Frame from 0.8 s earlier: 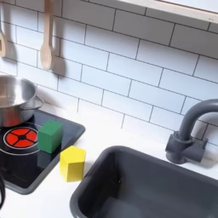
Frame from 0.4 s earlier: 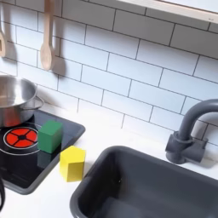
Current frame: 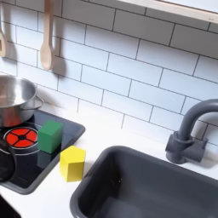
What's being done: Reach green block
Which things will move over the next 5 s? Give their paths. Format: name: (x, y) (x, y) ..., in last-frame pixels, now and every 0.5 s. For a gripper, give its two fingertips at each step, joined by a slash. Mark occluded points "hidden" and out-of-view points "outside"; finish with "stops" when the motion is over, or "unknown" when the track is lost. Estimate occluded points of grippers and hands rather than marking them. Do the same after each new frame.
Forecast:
gripper: outside outside/(12, 210) outside/(24, 178) outside/(34, 155) (13, 133)/(45, 142) (21, 128)/(52, 136) (31, 120)/(60, 126) (37, 116)/(65, 122) (41, 120)/(67, 125) (41, 127)/(66, 133) (40, 132)/(65, 139)

